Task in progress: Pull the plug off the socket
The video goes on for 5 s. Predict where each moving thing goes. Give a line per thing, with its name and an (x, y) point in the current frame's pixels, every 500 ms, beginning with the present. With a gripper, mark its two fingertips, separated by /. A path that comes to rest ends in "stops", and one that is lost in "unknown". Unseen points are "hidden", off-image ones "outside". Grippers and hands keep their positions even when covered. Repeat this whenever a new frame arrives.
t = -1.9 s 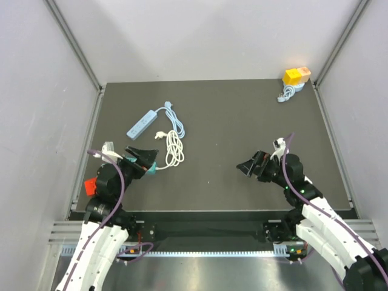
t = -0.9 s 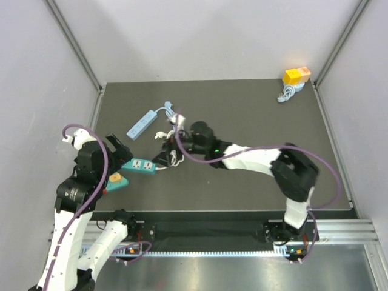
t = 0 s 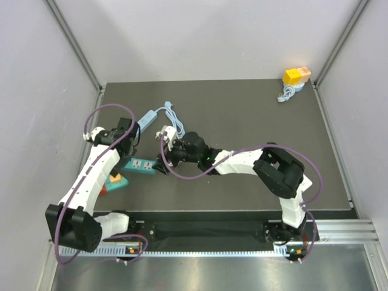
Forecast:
red cube adapter: (98, 187) (98, 187) (98, 187) (99, 183) (126, 173) (128, 173) (128, 172) (127, 172) (127, 172) (127, 170) (127, 168)
teal triangular socket: (114, 181) (114, 181) (115, 182) (116, 180) (142, 174) (144, 172) stops
small orange plug: (115, 178) (115, 178) (116, 178) (119, 179) (144, 176) (146, 174) (146, 173) (145, 173) hidden hidden hidden
teal power strip with white cord: (139, 165) (139, 165) (139, 165) (139, 165) (148, 153) (149, 150) (149, 148) stops
robot's left gripper: (113, 172)/(124, 158) (111, 186)/(118, 171) (114, 186)/(118, 176) (118, 184)/(120, 178) (143, 180)/(146, 174) (147, 177)/(156, 161) (123, 163)/(126, 160) (118, 163)/(118, 163) (123, 166)/(123, 166) (120, 166)/(120, 166) (120, 165)/(120, 165)
robot's right gripper: (153, 166)/(162, 149) (157, 161)/(166, 145) (157, 160)/(167, 144) (157, 160)/(167, 143) (160, 156)/(171, 141) (165, 153)/(176, 140) (158, 162)/(166, 148) (143, 180)/(149, 161) (142, 181)/(149, 162) (142, 183)/(146, 168) (142, 179)/(146, 168)

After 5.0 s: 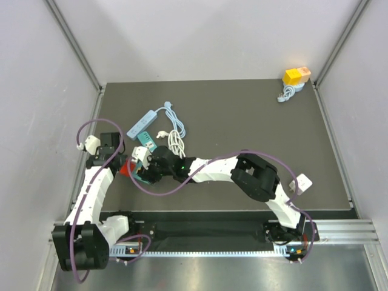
red cube adapter: (127, 168) (125, 167) (124, 165) (124, 164) (126, 159) (127, 157) (130, 157) (137, 160) (141, 161) (145, 168) (146, 170)
teal triangular socket: (142, 170) (142, 167) (141, 164) (141, 163) (145, 161) (146, 161) (148, 161) (152, 165) (155, 170) (162, 180) (164, 181)
small orange plug: hidden hidden hidden hidden hidden hidden hidden hidden hidden (164, 183) (177, 195)
teal power strip with white cord: (150, 145) (152, 144) (153, 144) (154, 144) (158, 144) stops
robot's left gripper: (120, 165)/(120, 165) (121, 163)/(121, 163) (122, 162)/(122, 162) (122, 161)/(122, 161) (125, 159)/(125, 159) (126, 158)/(126, 158) (127, 156)/(127, 156) (132, 171)/(132, 171) (131, 175)/(133, 173) (133, 176)/(137, 169) (139, 178)/(142, 173)
robot's right gripper: (142, 179)/(146, 168) (140, 178)/(144, 169) (139, 172)/(142, 167) (140, 170)/(142, 166) (141, 170)/(144, 166) (141, 169)/(144, 165) (141, 167)/(144, 163) (140, 159)/(143, 155) (144, 161)/(148, 157) (150, 170)/(157, 162) (150, 177)/(163, 163)

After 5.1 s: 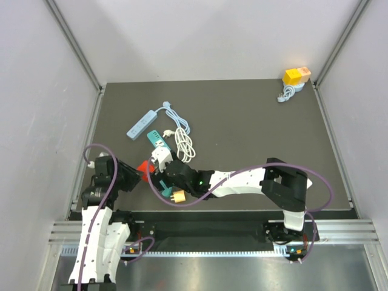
small orange plug: (179, 196) (182, 201) (183, 203) hidden hidden (233, 195) stops
robot's left gripper: (140, 178)/(143, 174) (143, 175)/(146, 171) (144, 173)/(147, 169) (141, 169)/(145, 165) (140, 170)/(144, 166) (137, 172)/(145, 165) (137, 173)/(147, 164) (138, 174)/(150, 164) (144, 178)/(156, 166) (145, 181)/(157, 169) (144, 181)/(155, 169)
robot's right gripper: (152, 179)/(165, 165) (170, 194)/(186, 181) (176, 201)/(188, 190) (181, 199)/(186, 195) (233, 180)/(240, 179) (228, 193)/(239, 190) (191, 173)/(209, 164) (172, 184)/(185, 174) (170, 182)/(179, 176) (167, 176)/(174, 174) (168, 175)/(173, 174)

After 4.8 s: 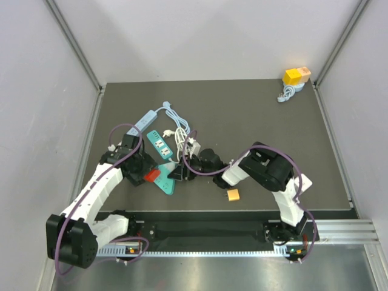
red cube adapter: (150, 174) (149, 175) (146, 171) (145, 169) (149, 171) (152, 172) (145, 171) (144, 171) (143, 164) (138, 156) (139, 157)
teal triangular socket: (166, 176) (164, 176) (161, 173) (160, 171) (164, 173) (166, 176) (160, 175) (154, 174) (150, 172) (148, 171) (147, 170)
robot's left gripper: (144, 181)/(156, 169) (144, 181)/(154, 170) (144, 180)/(154, 170) (143, 175)/(154, 165) (145, 178)/(156, 169) (149, 181)/(159, 172) (142, 180)/(153, 171) (134, 179)/(145, 170) (143, 177)/(154, 169) (126, 163)/(139, 155) (131, 167)/(143, 159)
robot's right gripper: (168, 175)/(174, 174) (168, 175)/(172, 174) (168, 174)/(172, 173) (165, 169)/(169, 168) (166, 174)/(170, 172) (164, 177)/(166, 176) (159, 177)/(162, 177) (150, 176)/(153, 176) (146, 171)/(150, 171) (145, 171)/(149, 170) (154, 176)/(166, 169)

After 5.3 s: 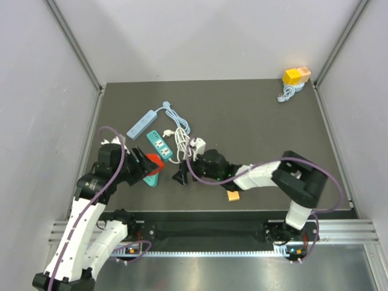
red cube adapter: (153, 164) (186, 182) (206, 188) (207, 190) (202, 186) (195, 188) (190, 188) stops
robot's left gripper: (147, 174)/(158, 166) (182, 192)/(195, 189) (201, 197)/(213, 194) (197, 195)/(209, 192) (190, 188)/(207, 187) (184, 165)/(202, 166) (203, 141)/(221, 146) (212, 112)/(227, 117) (217, 123)/(230, 130) stops
robot's right gripper: (173, 176)/(187, 167) (202, 164)/(219, 160) (220, 159)/(237, 161) (217, 161)/(234, 162) (209, 159)/(226, 159) (214, 155)/(234, 156) (270, 115)/(289, 125) (287, 84)/(303, 94) (282, 89)/(297, 98) (282, 94)/(291, 99) (282, 98)/(282, 98)

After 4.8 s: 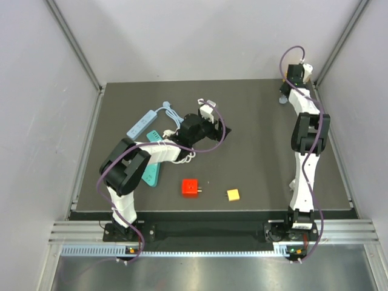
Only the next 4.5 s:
yellow cube adapter: (291, 76) hidden hidden (286, 84) (285, 84) (272, 101) (250, 111) (240, 117) stops
peach cube adapter: (303, 75) (300, 81) (298, 81) hidden (298, 81) hidden hidden (251, 113) stops
round light blue socket with cord: (293, 90) (288, 96) (288, 97) (288, 97) (286, 97) (272, 114) (251, 125) (240, 131) stops
robot's left gripper: (218, 122)/(230, 129) (217, 122)/(229, 129) (214, 124)/(226, 130) (213, 124)/(225, 130) (214, 124)/(226, 130) (220, 124)/(230, 129) (219, 125)/(231, 130) (227, 110)/(239, 114) (228, 116)/(239, 117) (230, 119)/(239, 117)
robot's right gripper: (285, 92)/(285, 92) (279, 101)/(279, 101) (274, 92)/(284, 97) (276, 96)/(291, 102) (281, 102)/(285, 104) (264, 124)/(269, 126) (231, 133)/(243, 140) (251, 118)/(268, 126) (260, 102)/(274, 111) (255, 109)/(265, 117)

